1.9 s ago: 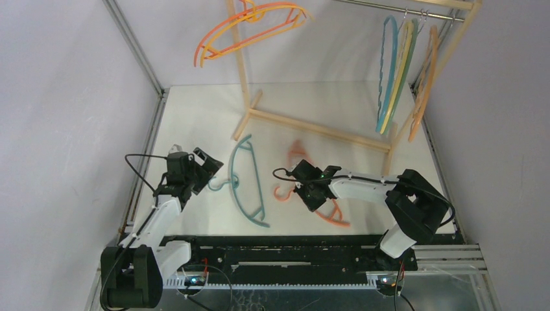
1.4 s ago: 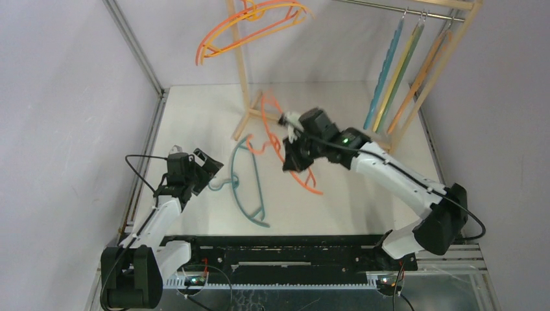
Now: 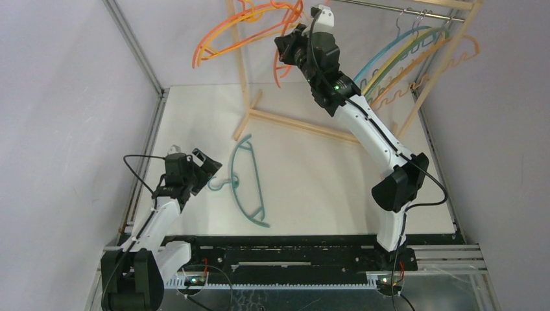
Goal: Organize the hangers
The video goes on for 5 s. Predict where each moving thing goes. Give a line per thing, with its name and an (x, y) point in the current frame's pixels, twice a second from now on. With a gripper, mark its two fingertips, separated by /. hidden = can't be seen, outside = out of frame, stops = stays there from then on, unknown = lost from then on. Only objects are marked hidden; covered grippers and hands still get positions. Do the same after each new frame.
orange plastic hanger: (292, 36) (293, 40) (287, 37) (282, 37) (281, 38) (280, 38) (279, 40) (279, 38) (293, 28) stops
robot's left gripper: (206, 180)/(220, 164) (191, 151)/(207, 136) (187, 138)/(205, 124) (189, 144)/(207, 130) (190, 150)/(207, 136) stops
robot's right gripper: (279, 39)/(279, 39) (279, 57)/(279, 57) (274, 36)/(274, 36) (269, 42)/(269, 42) (270, 41)/(270, 41) (269, 42)/(269, 42) (265, 48)/(265, 48) (266, 42)/(266, 42) (285, 27)/(285, 27) (283, 30)/(283, 30) (288, 37)/(288, 37)

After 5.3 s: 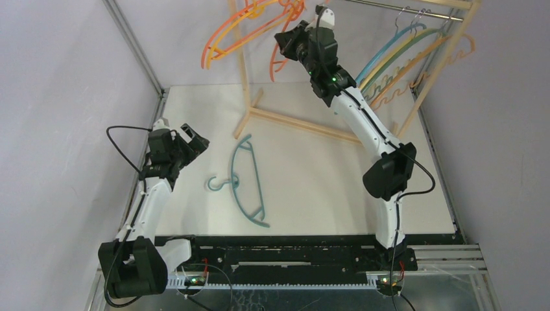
orange plastic hanger: (288, 30) (276, 29) (274, 32) (275, 36) (271, 36) (270, 35) (269, 35) (270, 35) (271, 35) (273, 35) (277, 34)
teal plastic hanger: (244, 182) (244, 182) (244, 182) (244, 182) (244, 182) (244, 182) (244, 182) (247, 181) (254, 179) (262, 165) (270, 128)
robot's left gripper: (190, 155)/(207, 141) (187, 155)/(204, 141) (187, 155)/(203, 140) (187, 155)/(204, 140) (189, 155)/(206, 140) (192, 167)/(208, 152) (191, 171)/(208, 156) (191, 173)/(208, 158) (191, 173)/(208, 159) (190, 169)/(206, 154) (189, 159)/(205, 144)
robot's right gripper: (277, 37)/(277, 37) (260, 37)/(262, 38) (246, 56)/(260, 58) (271, 65)/(293, 64) (251, 152)/(267, 138) (244, 210)/(255, 197) (238, 213)/(248, 203) (239, 207)/(247, 199) (246, 199)/(246, 199) (264, 186)/(264, 186) (266, 145)/(266, 145)

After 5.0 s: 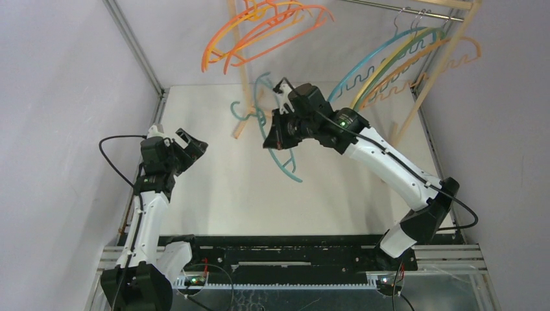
orange plastic hanger: (277, 33) (276, 32) (273, 31) (272, 31) (270, 31) (264, 30) (261, 31) (262, 34) (264, 37) (271, 39) (268, 39)
teal plastic hanger: (271, 125) (295, 71) (308, 42) (308, 35) (309, 31) (312, 26) (311, 26) (301, 33) (291, 41) (288, 42) (286, 43)
robot's left gripper: (189, 159)/(205, 144) (190, 159)/(206, 144) (190, 159)/(206, 144) (189, 156)/(206, 142) (185, 157)/(201, 143) (186, 159)/(202, 145) (186, 161)/(203, 147) (186, 160)/(203, 146) (187, 163)/(205, 152) (191, 163)/(210, 154) (202, 164)/(221, 158)
robot's right gripper: (266, 145)/(266, 145) (283, 95)/(283, 95) (293, 46)/(293, 46) (294, 40)/(294, 40) (287, 36)/(287, 36) (277, 34)/(277, 35) (276, 61)/(289, 68) (273, 63)/(292, 71) (283, 127)/(311, 121) (314, 160)/(340, 156) (324, 171)/(349, 169)

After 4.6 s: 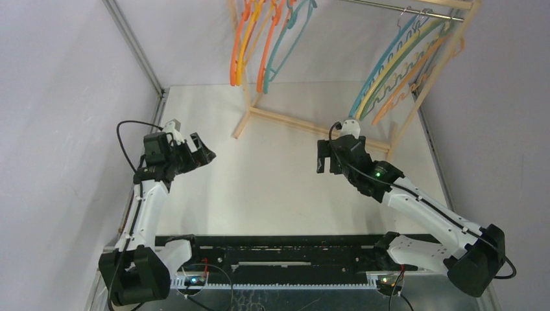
orange plastic hanger: (275, 39) (266, 40) (267, 40) (270, 40) (270, 40) (268, 40) (267, 40) (268, 40) (269, 40) (265, 40) (263, 40)
robot's left gripper: (195, 162)/(214, 155) (202, 167)/(222, 160) stops
robot's right gripper: (319, 160)/(345, 157) (324, 176)/(349, 174) stops

